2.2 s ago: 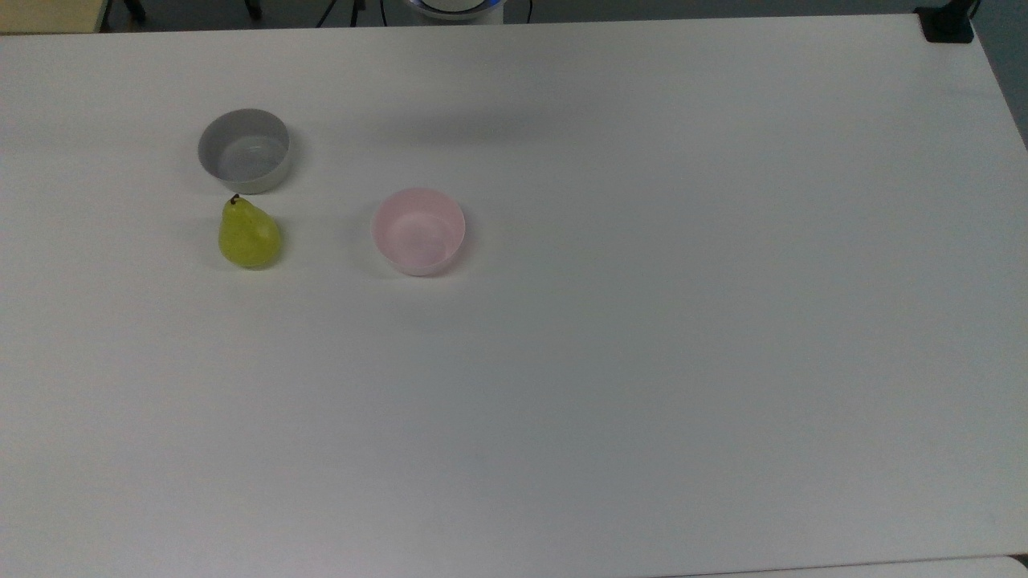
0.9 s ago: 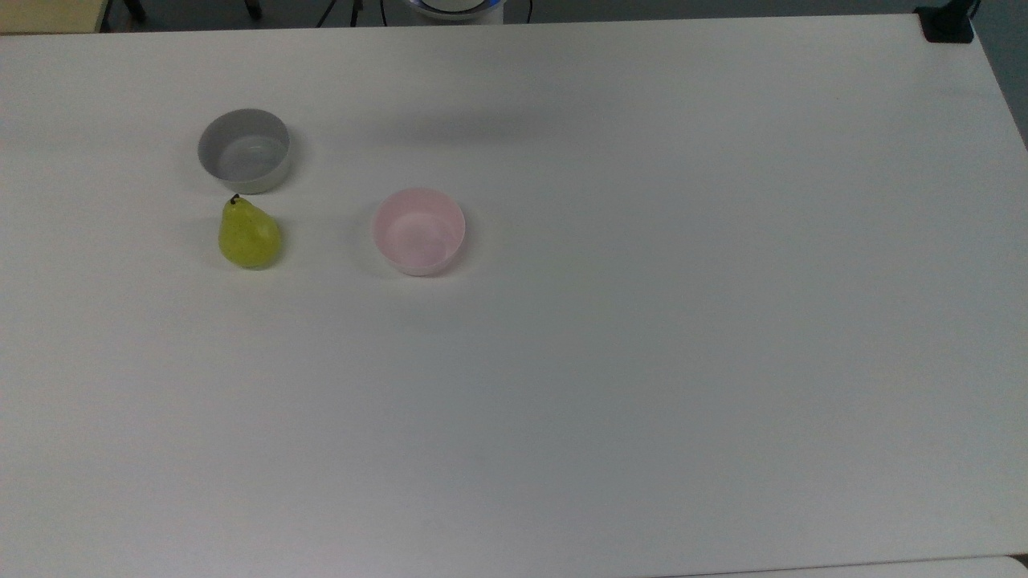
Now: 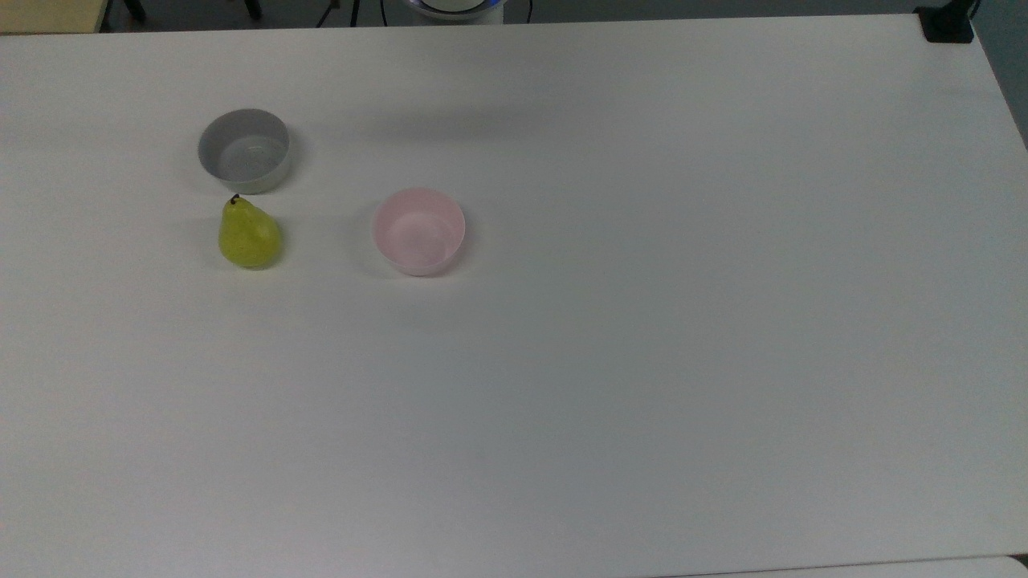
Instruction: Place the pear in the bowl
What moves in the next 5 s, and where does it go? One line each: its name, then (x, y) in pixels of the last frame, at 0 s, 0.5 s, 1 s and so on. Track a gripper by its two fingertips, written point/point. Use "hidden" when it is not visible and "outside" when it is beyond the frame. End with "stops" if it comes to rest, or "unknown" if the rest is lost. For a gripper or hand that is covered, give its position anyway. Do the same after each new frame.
green pear: (251, 234) (251, 234) (251, 234) (251, 234) (251, 234) (251, 234) (251, 234) (254, 235) (244, 209) (229, 169) (314, 176)
black two-finger gripper: (230, 0)/(334, 6) (184, 1)/(287, 6) (139, 39)/(238, 46) (145, 122)/(232, 129) (170, 185)/(252, 190) (194, 218)/(273, 222) (212, 239)/(289, 242) (220, 243)/(286, 245) (208, 217)/(275, 220) (190, 177)/(263, 182) (278, 186)/(351, 187)

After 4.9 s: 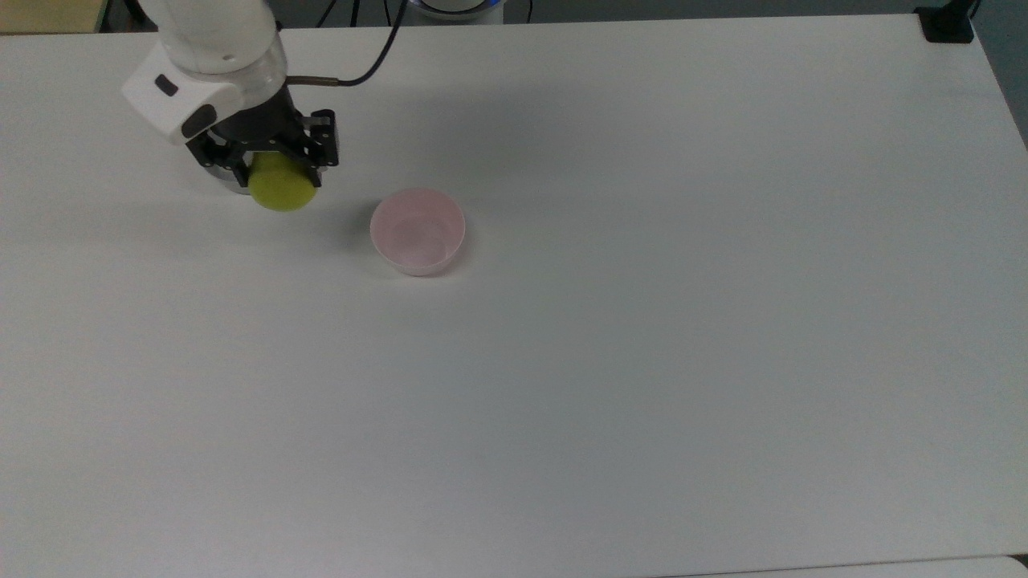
green pear: (281, 175) (419, 180) (442, 179) (424, 200) (424, 216) stops
black two-finger gripper: (244, 185)/(318, 186) (383, 191)/(454, 189) (407, 191)/(476, 188) (391, 210)/(456, 209) (393, 226)/(455, 224) (394, 232)/(455, 231) (394, 233)/(455, 231) (384, 233)/(459, 230) (374, 224)/(457, 222) (366, 154)/(458, 157) (364, 45)/(466, 51)

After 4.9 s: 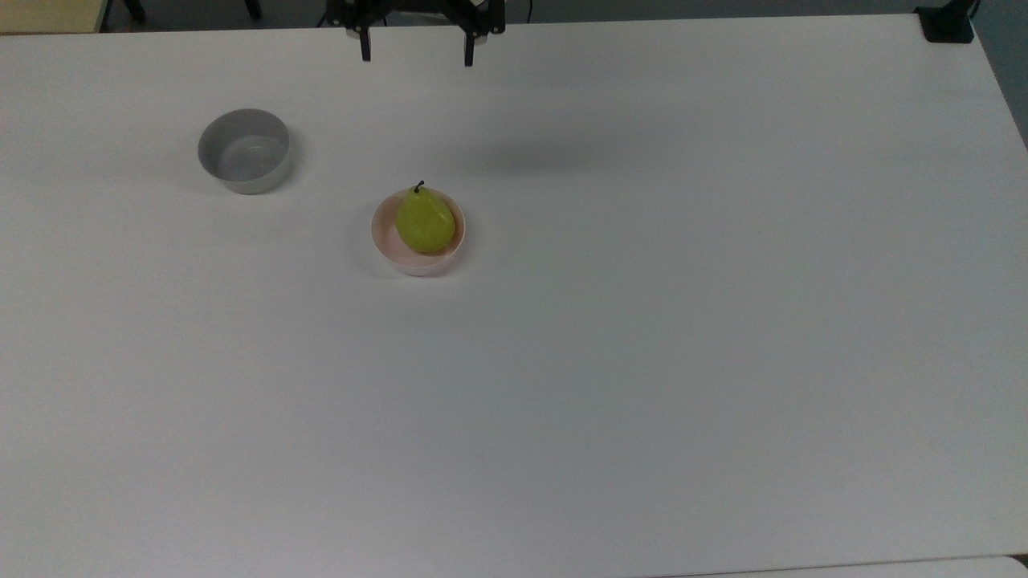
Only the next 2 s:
black two-finger gripper: (366, 59)/(467, 66) (356, 2)/(460, 7) (348, 6)/(451, 10) stops

